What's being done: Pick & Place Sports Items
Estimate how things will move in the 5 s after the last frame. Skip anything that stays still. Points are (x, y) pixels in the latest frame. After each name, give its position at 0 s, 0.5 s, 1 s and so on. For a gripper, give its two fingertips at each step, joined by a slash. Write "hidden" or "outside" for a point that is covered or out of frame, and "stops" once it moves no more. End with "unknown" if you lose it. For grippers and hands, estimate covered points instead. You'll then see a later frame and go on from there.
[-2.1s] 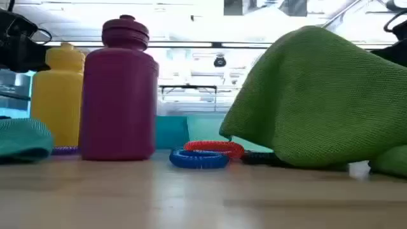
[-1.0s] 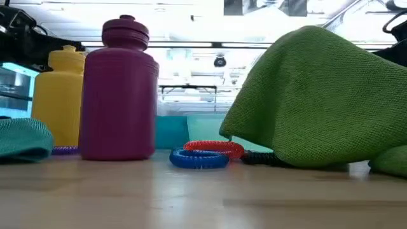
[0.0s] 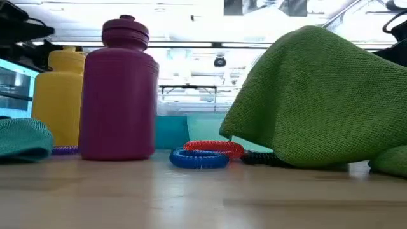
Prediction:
yellow water bottle: (61, 99) (63, 96) (64, 94) (65, 92) (105, 65) (144, 38) (172, 56) (184, 91) (185, 105) (185, 113) (183, 115)
left gripper: (55, 31)/(81, 49) (63, 37)/(82, 50) (71, 43)/(83, 52) (79, 50)/(84, 53) (115, 27)/(120, 31) (152, 5)/(156, 8) (183, 31)/(185, 33) (195, 69)/(197, 71) (196, 85)/(198, 86) (195, 94)/(197, 95) (194, 98)/(196, 98)

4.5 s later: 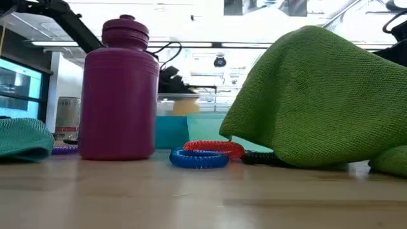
yellow water bottle: (185, 113) (183, 115) (181, 116) (178, 116) stops
left gripper: (195, 94)/(197, 95) (194, 98)/(196, 98) (192, 100)/(194, 101) (189, 100)/(190, 101) (187, 100)/(189, 101) (185, 100)/(187, 101) (188, 93)/(180, 93) (185, 70)/(177, 73) (167, 46)/(166, 53) (133, 51)/(143, 58) (94, 75)/(118, 75)

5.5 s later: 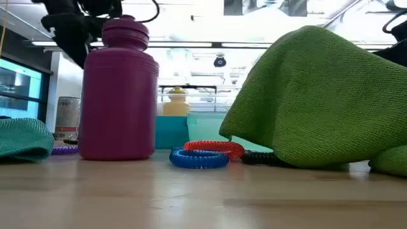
left gripper: (93, 76)/(116, 76) (83, 94)/(104, 94) (82, 100)/(103, 100) (78, 114)/(99, 113) (74, 122)/(96, 122) (74, 133)/(95, 132) (71, 141)/(92, 140) (67, 144)/(89, 142) (68, 144)/(88, 142) (74, 144)/(86, 142) (81, 143)/(86, 142)

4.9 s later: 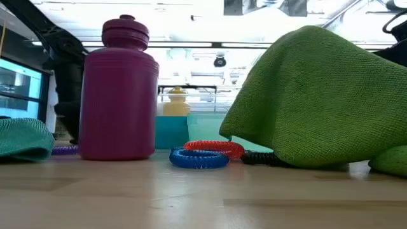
black coil bracelet: (81, 142) (78, 140) (75, 137) hidden (165, 102) hidden hidden hidden hidden hidden hidden
left gripper: (80, 143)/(86, 142) (83, 139)/(86, 139) (93, 123)/(97, 123) (124, 102)/(127, 102) (161, 95)/(163, 95) (162, 101)/(167, 97) (151, 102)/(158, 98) (109, 105)/(124, 104) (63, 114)/(89, 112) (39, 132)/(64, 129) (29, 142)/(42, 140)

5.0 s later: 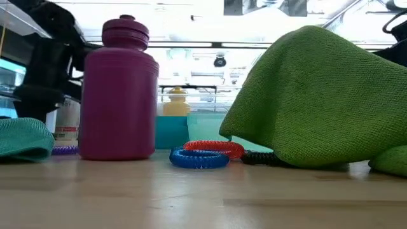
left gripper: (29, 142)/(42, 140) (34, 142)/(41, 140) (37, 141)/(40, 140) (69, 123)/(72, 122) (119, 84)/(123, 84) (142, 71)/(146, 71) (146, 79)/(152, 78) (133, 84)/(143, 82) (115, 88)/(130, 87) (84, 88)/(100, 90) (51, 87)/(66, 92)

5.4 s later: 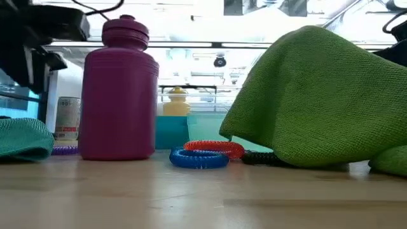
teal cloth: (22, 140) (22, 140) (22, 140) (22, 140) (23, 138) (38, 111) (46, 34) (84, 19) (126, 15) (184, 58) (242, 102)
left gripper: (24, 87)/(38, 94) (10, 105)/(28, 108) (12, 119)/(25, 121) (13, 133)/(21, 133) (19, 126)/(25, 125) (45, 71)/(50, 70) outside outside outside outside (253, 55)/(256, 56)

